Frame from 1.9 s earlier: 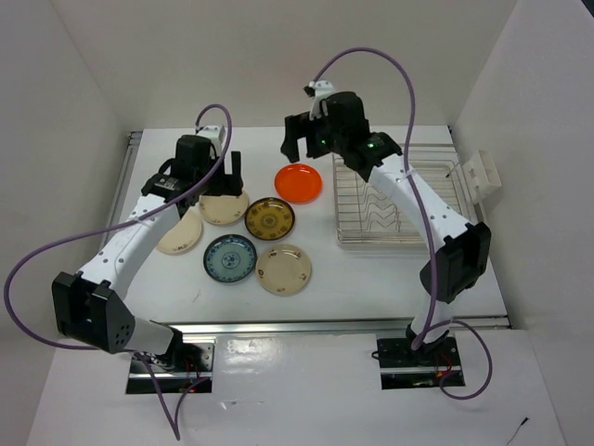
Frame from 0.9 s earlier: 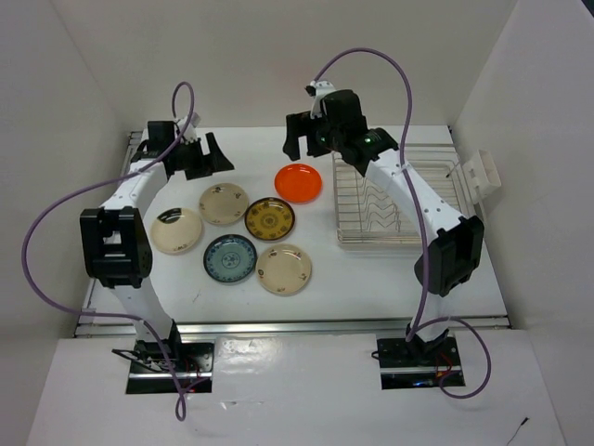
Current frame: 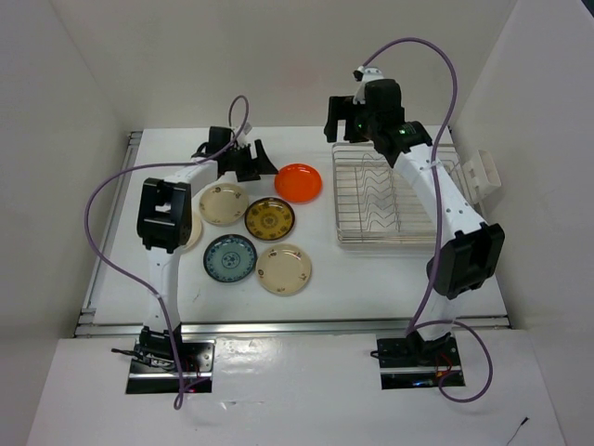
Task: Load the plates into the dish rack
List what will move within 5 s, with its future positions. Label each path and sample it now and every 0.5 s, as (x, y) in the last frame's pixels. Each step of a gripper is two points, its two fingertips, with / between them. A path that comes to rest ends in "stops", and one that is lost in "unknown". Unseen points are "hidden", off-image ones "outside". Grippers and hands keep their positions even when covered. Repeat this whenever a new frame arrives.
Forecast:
orange plate: (298, 183) (301, 184) (302, 185) (284, 142) (339, 137) (356, 143) (364, 141) (371, 140) (376, 159) stops
robot's left gripper: (262, 178)/(278, 172) (276, 183)/(288, 178) (283, 184)/(283, 184) (257, 140)/(257, 140) (323, 113)/(323, 113) (341, 113)/(341, 113) (353, 115)/(353, 115) (355, 127)/(355, 127) (357, 141)/(364, 150) (340, 116)/(361, 138) (202, 145)/(228, 146)
robot's right gripper: (325, 131)/(356, 128) (327, 129)/(359, 127) (328, 130)/(359, 128) (347, 126)/(379, 129) (409, 135)/(442, 150) (444, 177)/(478, 198) (424, 174)/(458, 190) (420, 170)/(454, 186) (419, 170)/(453, 186) (406, 164)/(440, 177) (360, 160)/(388, 162)

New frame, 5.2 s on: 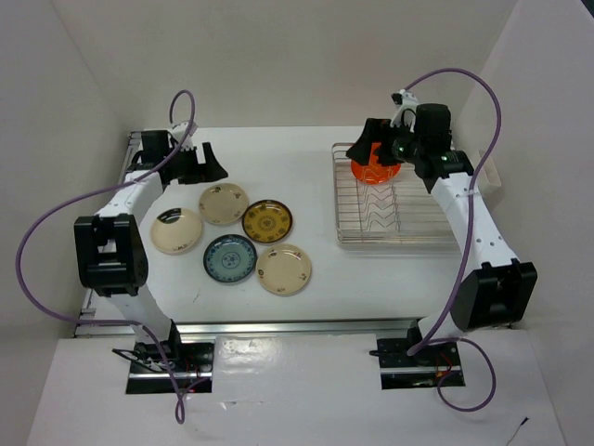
cream plate with small floral motifs: (224, 203) (224, 203) (224, 203) (230, 208) (227, 168) (244, 166) (253, 177) (291, 155) (364, 141) (378, 154) (376, 152)
yellow patterned plate with brown rim: (267, 221) (267, 221) (267, 221) (276, 223) stops
robot's left gripper: (204, 176)/(226, 174) (194, 184)/(212, 180) (200, 199)/(213, 195) (213, 202)/(213, 202) (206, 148)/(206, 148) (231, 154)/(231, 154) (236, 163)/(236, 163) (233, 152)/(245, 162) (224, 144)/(239, 153) (219, 145)/(236, 153) (216, 146)/(234, 154)
robot's right gripper: (347, 153)/(372, 152) (300, 169)/(323, 161) (289, 163)/(311, 154) (278, 160)/(299, 151) (261, 170)/(280, 162) (258, 169)/(275, 161) (271, 164)/(271, 164) (324, 129)/(324, 129) (382, 130)/(382, 130) (389, 126)/(389, 126) (385, 134)/(385, 134)

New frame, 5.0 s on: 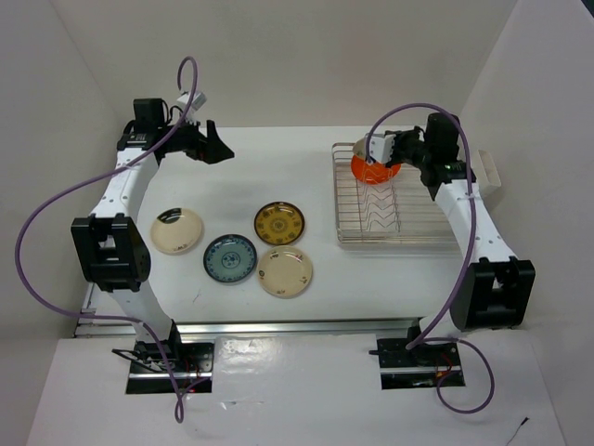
cream plate with small floral motifs: (376, 151) (375, 159) (375, 172) stops
cream plate with dark patch: (176, 230) (176, 230) (176, 230) (176, 230) (179, 229) (185, 224) (202, 213) (239, 185) (278, 163) (357, 137) (386, 137)
robot's left gripper: (216, 146)/(234, 154) (215, 149)/(233, 156) (201, 167)/(223, 169) (139, 196)/(165, 182) (143, 235)/(163, 218) (158, 236)/(166, 228) (171, 213)/(171, 213) (227, 153)/(227, 153) (239, 157)/(244, 160) (230, 144)/(245, 153) (227, 145)/(243, 153)
robot's right gripper: (386, 133)/(386, 133) (382, 143)/(382, 143) (378, 162)/(381, 150) (367, 133)/(380, 117) (327, 145)/(334, 134) (304, 147)/(313, 134) (279, 149)/(289, 140) (254, 160)/(264, 153) (266, 159)/(267, 158) (384, 125)/(387, 122) (382, 139)/(383, 135)

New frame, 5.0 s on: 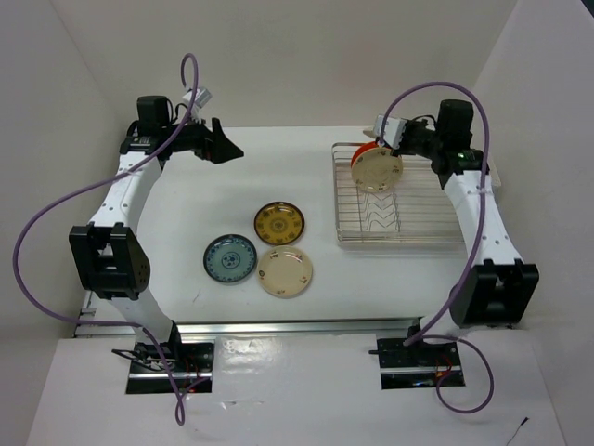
cream plate with dark patch: (387, 136) (381, 154) (376, 169) (376, 176) stops
yellow patterned plate with brown rim: (279, 223) (279, 223) (279, 223) (279, 223) (279, 223) (279, 223) (279, 223) (287, 226) (292, 169) (292, 167) (348, 145)
cream plate with small floral motifs: (285, 271) (285, 271) (285, 271) (285, 271) (285, 271) (285, 271) (285, 272) (280, 301) (278, 309) stops
robot's left gripper: (227, 145)/(243, 152) (223, 153)/(240, 159) (221, 156)/(238, 160) (219, 159)/(238, 162) (238, 193)/(255, 195) (250, 216)/(264, 214) (260, 220)/(271, 219) (267, 222)/(267, 222) (271, 158)/(271, 158) (270, 158)/(272, 160) (252, 159)/(268, 169)
robot's right gripper: (387, 130)/(388, 126) (376, 149)/(377, 146) (373, 161)/(374, 157) (371, 168)/(374, 152) (359, 128)/(372, 116) (348, 154)/(363, 159) (345, 159)/(358, 169) (334, 158)/(354, 165) (309, 165)/(328, 163) (310, 170)/(311, 170) (371, 142)/(372, 140)

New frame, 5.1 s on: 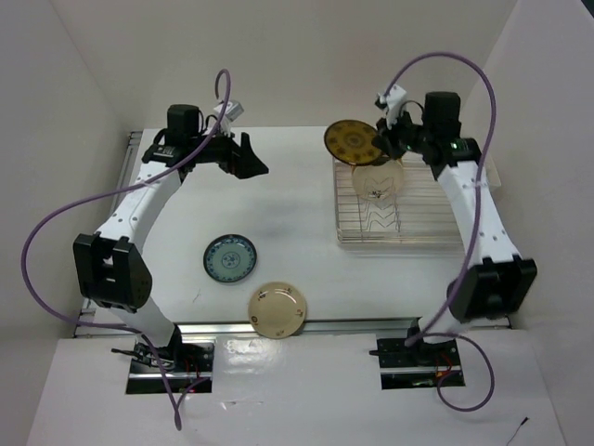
yellow patterned plate with brown rim: (355, 142) (372, 161) (381, 175) (380, 183) stops
blue patterned plate: (230, 258) (230, 258) (230, 258) (230, 258) (230, 258) (231, 258) (236, 253) (247, 227) (263, 181) (291, 163) (376, 155)
robot's left gripper: (252, 159)/(268, 169) (233, 176)/(251, 182) (224, 177)/(245, 183) (197, 191)/(221, 187) (192, 249)/(213, 235) (202, 262)/(218, 247) (216, 258)/(216, 257) (222, 209)/(222, 209) (236, 183)/(236, 183) (227, 180)/(243, 184) (223, 180)/(241, 183)
robot's right gripper: (371, 142)/(372, 140) (396, 160)/(397, 158) (402, 166)/(403, 164) (394, 179)/(401, 160) (359, 141)/(380, 115) (310, 170)/(321, 162) (294, 167)/(304, 158) (278, 175)/(288, 169) (268, 180)/(269, 180) (296, 160)/(297, 158) (391, 149)/(393, 146)

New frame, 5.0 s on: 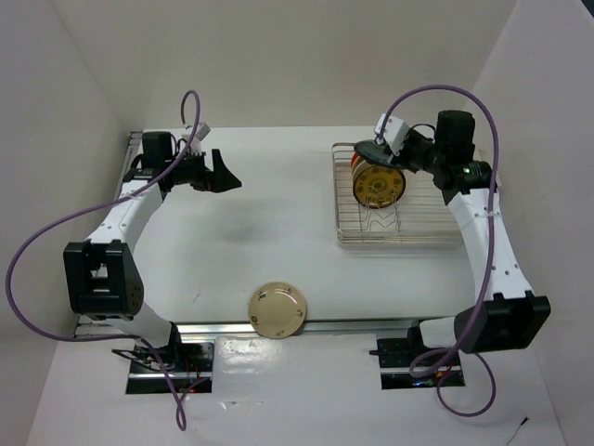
blue patterned plate: (380, 155) (385, 183) (383, 190) (377, 193) (364, 188) (364, 188) (366, 188) (374, 191) (381, 194) stops
cream plate with small floral motifs: (278, 309) (278, 309) (278, 309) (278, 309) (278, 309) (278, 309) (278, 309) (278, 309) (280, 310) (291, 298) (303, 244)
robot's left gripper: (223, 180)/(241, 183) (222, 184)/(241, 186) (222, 186)/(241, 187) (230, 223)/(249, 219) (247, 281)/(267, 275) (242, 298)/(265, 293) (251, 297)/(268, 294) (252, 298)/(268, 296) (255, 300)/(264, 299) (264, 301)/(264, 301) (275, 212)/(275, 212)
robot's right gripper: (391, 149)/(393, 146) (394, 172)/(395, 169) (390, 185)/(391, 182) (377, 166)/(388, 145) (362, 149)/(382, 125) (351, 168)/(364, 154) (322, 162)/(328, 155) (345, 172)/(351, 167) (336, 153)/(351, 141) (344, 142)/(366, 127) (322, 174)/(337, 166)

